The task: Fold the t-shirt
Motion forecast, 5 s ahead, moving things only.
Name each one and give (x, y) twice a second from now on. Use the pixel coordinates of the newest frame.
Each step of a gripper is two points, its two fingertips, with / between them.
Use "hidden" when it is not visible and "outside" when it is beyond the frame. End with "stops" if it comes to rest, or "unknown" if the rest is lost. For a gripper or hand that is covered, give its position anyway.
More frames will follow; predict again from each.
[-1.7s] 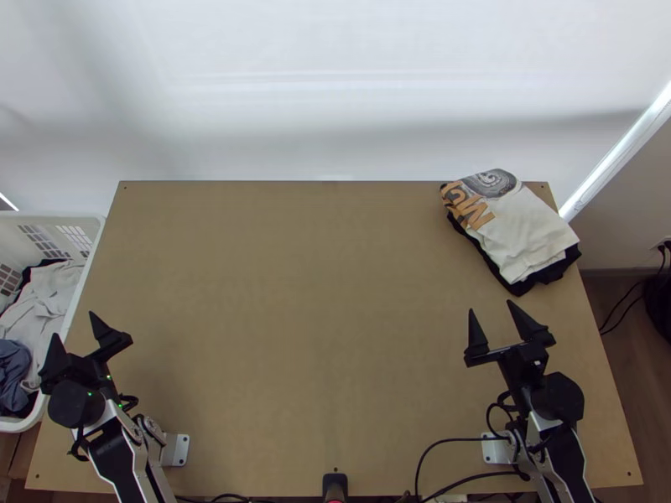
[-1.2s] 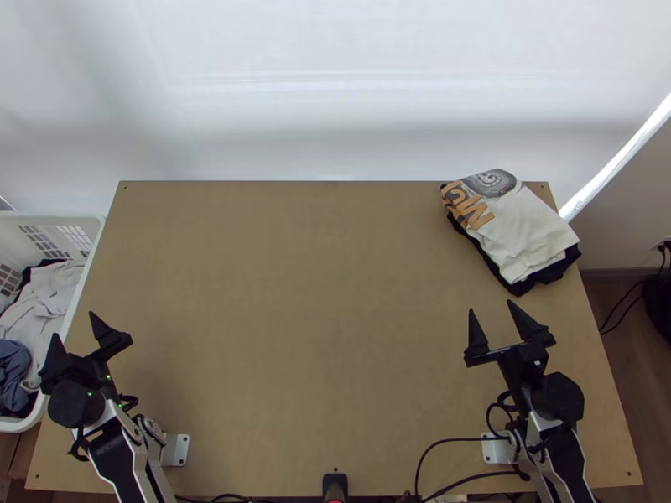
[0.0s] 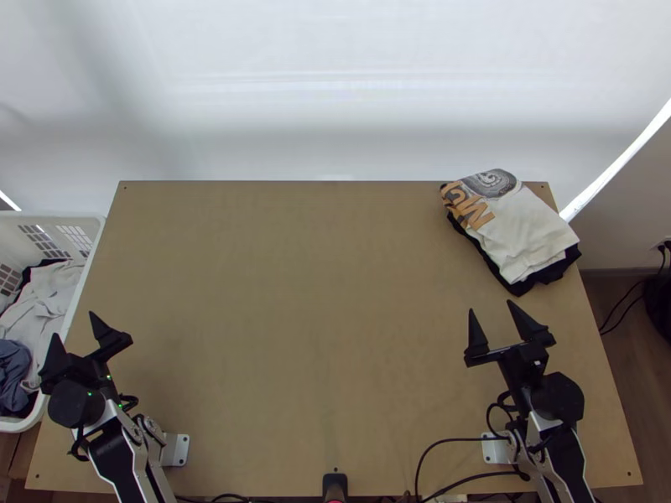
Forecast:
blue t-shirt: (10, 375) (10, 375) (10, 375) hidden hidden (10, 375) (10, 375) (10, 371) (10, 349) (68, 285) (154, 268)
robot's left gripper: (76, 320)/(76, 320) (84, 317)/(84, 317) (85, 316)/(85, 316) (68, 316)/(68, 316) (17, 303)/(17, 303) outside outside outside outside (65, 207)/(65, 207) (226, 243)/(226, 243)

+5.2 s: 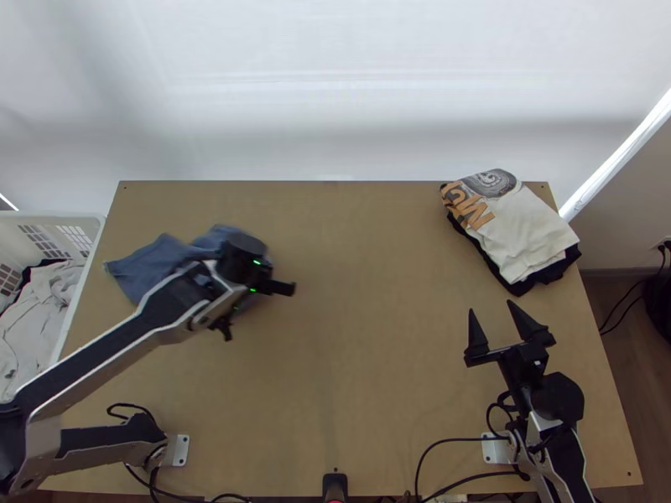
blue t-shirt: (189, 270) (254, 285) (269, 288) stops
robot's left gripper: (269, 263)/(269, 263) (351, 278)/(351, 278) (339, 232)/(339, 232) (214, 207)/(214, 207) (145, 266)/(145, 266) (127, 289)/(127, 289) (144, 269)/(144, 269) (150, 265)/(150, 265) (130, 271)/(130, 271) (198, 309)/(198, 309) (227, 328)/(227, 328)
robot's right gripper: (489, 303)/(489, 303) (489, 303)/(489, 303) (489, 303)/(489, 303) (489, 303)/(489, 303) (489, 303)/(489, 303) (474, 308)/(474, 308) (467, 311)/(467, 311) (446, 293)/(446, 293) (342, 258)/(342, 258) (315, 260)/(315, 260) (315, 261)/(315, 261)

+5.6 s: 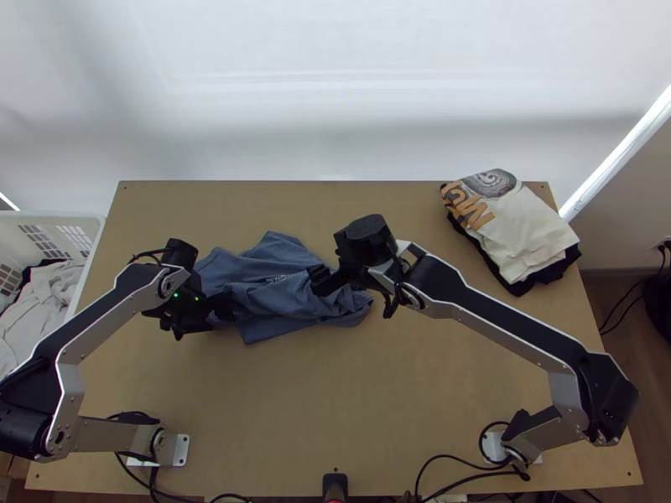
blue t-shirt: (273, 289) (273, 288) (275, 285) (234, 260) (158, 265) (58, 290) (146, 253) (212, 259) (253, 267) (294, 264) (296, 265)
robot's left gripper: (224, 322)/(224, 322) (222, 320)/(222, 320) (200, 265)/(200, 265) (165, 185)/(165, 185) outside outside (107, 99)/(146, 72) (277, 129)/(321, 122) (375, 182)/(414, 184) (434, 184)/(434, 184) (359, 117)/(359, 117)
robot's right gripper: (319, 257)/(319, 257) (320, 257)/(320, 257) (338, 241)/(338, 241) (343, 240)/(343, 240) (363, 223)/(363, 223) (401, 208)/(401, 208) (431, 215)/(431, 215) (457, 214)/(457, 214) (482, 215)/(482, 215) (502, 219)/(502, 219) (439, 233)/(439, 233)

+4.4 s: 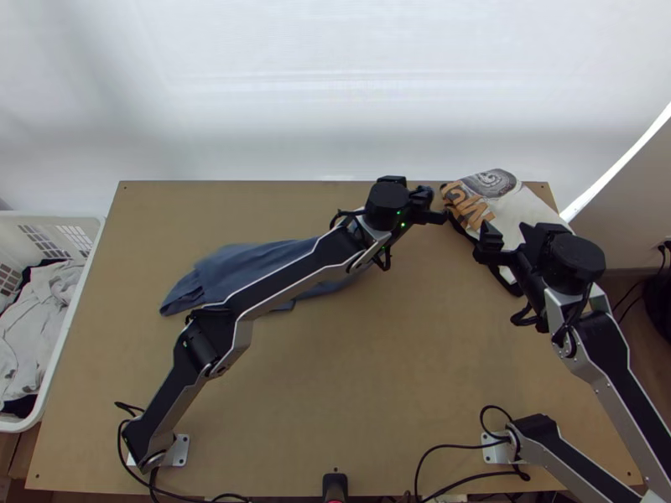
robot's left gripper: (434, 188)/(434, 188) (380, 132)/(380, 132) (287, 88)/(287, 88) (239, 109)/(239, 109) (215, 119)/(215, 119) (209, 121)/(209, 121) (206, 120)/(206, 120) (206, 123)/(206, 123) (213, 181)/(213, 181) (213, 277)/(213, 277) (209, 296)/(209, 296)
robot's right gripper: (502, 218)/(502, 218) (458, 229)/(458, 229) (375, 237)/(375, 237) (318, 277)/(318, 277) (291, 289)/(291, 289) (282, 275)/(282, 275) (287, 274)/(287, 274) (287, 271)/(287, 271) (288, 268)/(288, 268) (290, 267)/(290, 267) (295, 267)/(295, 267)

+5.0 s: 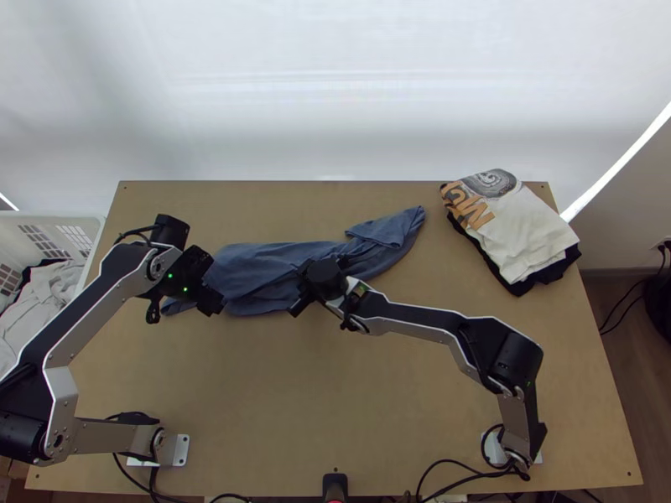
blue t-shirt: (296, 265) (296, 265) (296, 264) (295, 262) (295, 262) (295, 262) (295, 262) (295, 262) (291, 253) (286, 242) (269, 249)
robot's left gripper: (209, 296)/(209, 296) (221, 298)/(221, 298) (224, 283)/(224, 283) (219, 219)/(219, 219) (208, 219)/(208, 219) (210, 258)/(210, 258) (220, 254)/(220, 254) (220, 257)/(220, 257) (224, 259)/(224, 259) (186, 199)/(186, 199) (117, 214)/(155, 199)
robot's right gripper: (295, 267)/(295, 267) (297, 265)/(297, 265) (298, 264)/(298, 264) (298, 264)/(298, 264) (303, 270)/(303, 270) (302, 268)/(302, 268) (304, 269)/(304, 269) (306, 270)/(306, 270) (307, 270)/(307, 270) (319, 236)/(319, 236) (366, 223)/(366, 223)

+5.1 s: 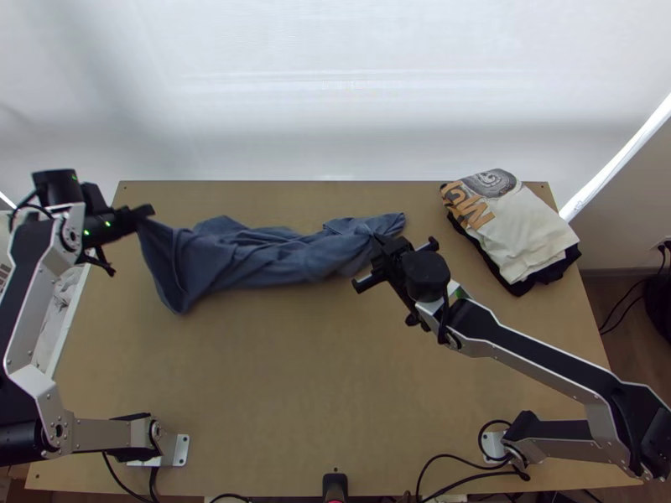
blue t-shirt: (262, 256) (280, 262) (275, 258) (282, 257) (289, 258) stops
robot's left gripper: (122, 225)/(159, 210) (171, 264)/(206, 254) (144, 221)/(178, 206) (163, 215)/(163, 215) (169, 191)/(169, 191) (191, 254)/(191, 254) (207, 265)/(207, 265) (211, 277)/(211, 277) (214, 280)/(214, 280) (215, 280)/(215, 280) (208, 280)/(208, 280)
robot's right gripper: (370, 231)/(370, 231) (374, 257)/(374, 257) (408, 267)/(408, 267) (418, 270)/(418, 270) (416, 271)/(416, 271) stops

